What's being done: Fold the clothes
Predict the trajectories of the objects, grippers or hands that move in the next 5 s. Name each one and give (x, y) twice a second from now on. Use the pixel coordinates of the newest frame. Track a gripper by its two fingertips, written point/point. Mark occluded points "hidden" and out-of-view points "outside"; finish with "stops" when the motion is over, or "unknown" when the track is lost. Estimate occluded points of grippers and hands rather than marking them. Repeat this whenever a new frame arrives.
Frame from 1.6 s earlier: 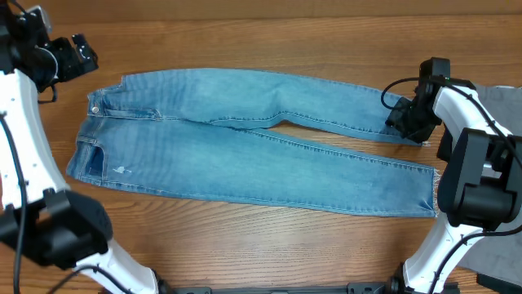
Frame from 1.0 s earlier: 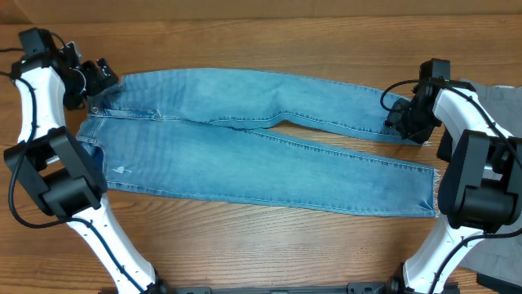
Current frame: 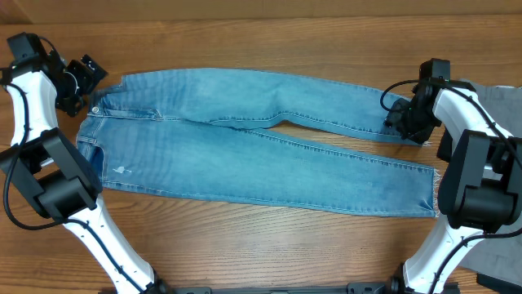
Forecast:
robot's left gripper: (85, 101)/(105, 74) (84, 107)/(105, 81) (91, 94)/(101, 81) (95, 95)/(104, 81) (98, 91)/(102, 87) (102, 82)/(102, 81) (76, 64)/(76, 64) (25, 77)/(29, 58) (82, 74)/(82, 73) (101, 110)/(101, 110) (98, 133)/(99, 132)
robot's right gripper: (388, 127)/(406, 137) (388, 127)/(406, 137) (389, 127)/(407, 137) (399, 133)/(405, 136) (405, 135)/(405, 135) (405, 135)/(405, 135) (405, 135)/(405, 135) (404, 135)/(404, 135) (402, 133)/(405, 135) (389, 122)/(412, 135) (405, 107)/(430, 125)

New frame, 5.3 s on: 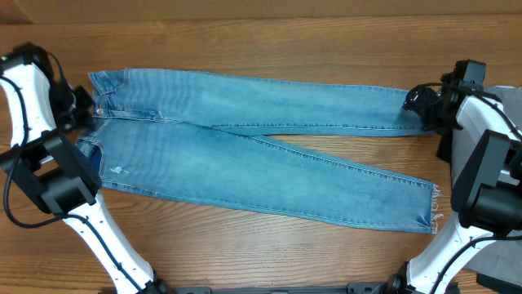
robot's left gripper: (94, 124)/(94, 124) (118, 48)/(118, 48) (157, 86)/(157, 86) (159, 91)/(159, 91) (158, 91)/(160, 90) (159, 87)/(159, 87) (160, 81)/(160, 81) (155, 65)/(155, 65) (150, 45)/(152, 45) (116, 64)/(118, 63) (111, 91)/(114, 90)
robot's right gripper: (404, 102)/(427, 119) (381, 108)/(383, 110) (314, 133)/(314, 133) (239, 147)/(239, 147) (229, 168)/(230, 168) (235, 176)/(235, 176) (238, 180)/(238, 180) stops

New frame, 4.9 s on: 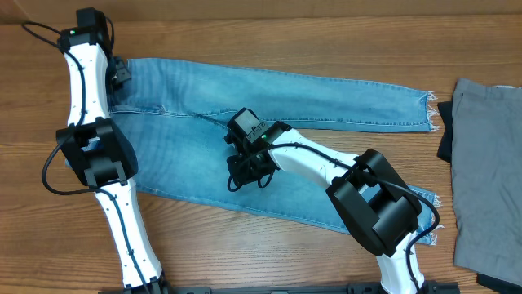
blue denim jeans: (244, 144) (244, 144) (244, 144) (244, 144) (244, 144) (244, 144) (244, 144) (245, 144) (258, 142) (263, 141) (263, 141)
robot's left gripper: (110, 90)/(112, 89) (111, 82)/(111, 82) (104, 67)/(108, 66) (81, 49)/(103, 39) (115, 91)/(135, 81) (129, 108)/(139, 104) (144, 123)/(144, 123) (143, 132)/(144, 132) (137, 139)/(137, 139) (103, 153)/(104, 153) (103, 159)/(104, 158)
robot's right gripper: (238, 181)/(238, 181) (238, 181)/(238, 181) (238, 181)/(238, 181) (235, 180)/(240, 179) (271, 105)/(280, 105) (281, 88)/(281, 88) (229, 115)/(229, 115) (240, 127)/(240, 127) (258, 124)/(258, 124) stops

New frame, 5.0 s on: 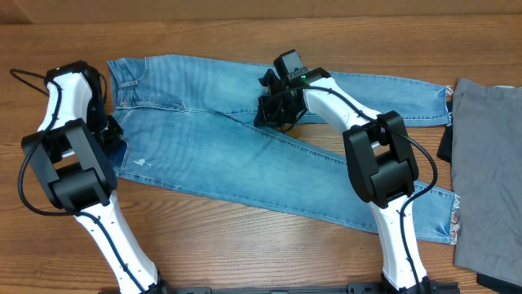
blue denim jeans: (263, 141) (263, 141) (263, 141) (255, 143) (248, 145) stops
robot's left gripper: (103, 159)/(104, 158) (86, 143)/(86, 143) (112, 117)/(112, 117) (114, 146)/(114, 146) (90, 134)/(90, 134) (168, 76)/(169, 75) (194, 98)/(194, 98) (191, 100)/(191, 100) (189, 100)/(189, 100) (156, 98)/(159, 98) (123, 48)/(137, 44)
robot's right gripper: (258, 125)/(258, 125) (258, 125)/(258, 125) (258, 125)/(258, 125) (252, 124)/(259, 124) (261, 78)/(273, 80) (272, 79)/(272, 79) (276, 96)/(276, 96) (318, 92)/(318, 92) (401, 91)/(402, 91) (451, 85)/(458, 90) (486, 37)/(504, 52)

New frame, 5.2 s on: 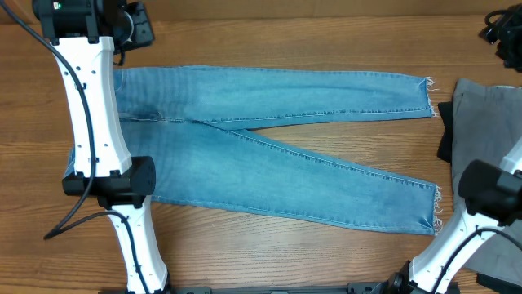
robot's left gripper: (131, 40)/(146, 36) (162, 96)/(184, 95) (128, 163)/(178, 155) (143, 182)/(186, 171) (145, 180)/(187, 167) stops
robot's right gripper: (481, 34)/(498, 51) (449, 130)/(464, 144) (408, 183)/(435, 219) (415, 196)/(426, 237) (425, 211)/(432, 244) (428, 219)/(432, 237) (426, 211)/(431, 236) (424, 207)/(429, 238) (412, 213)/(418, 252) stops

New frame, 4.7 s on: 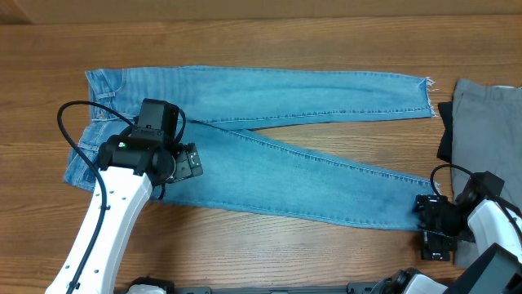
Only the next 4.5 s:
robot's right gripper: (416, 211)/(419, 251) (415, 211)/(419, 251) (427, 188)/(434, 224) (421, 197)/(431, 236) (426, 205)/(435, 244) (425, 200)/(431, 238) (425, 204)/(430, 238) (416, 195)/(420, 234) (415, 202)/(415, 232) (417, 204)/(415, 231)

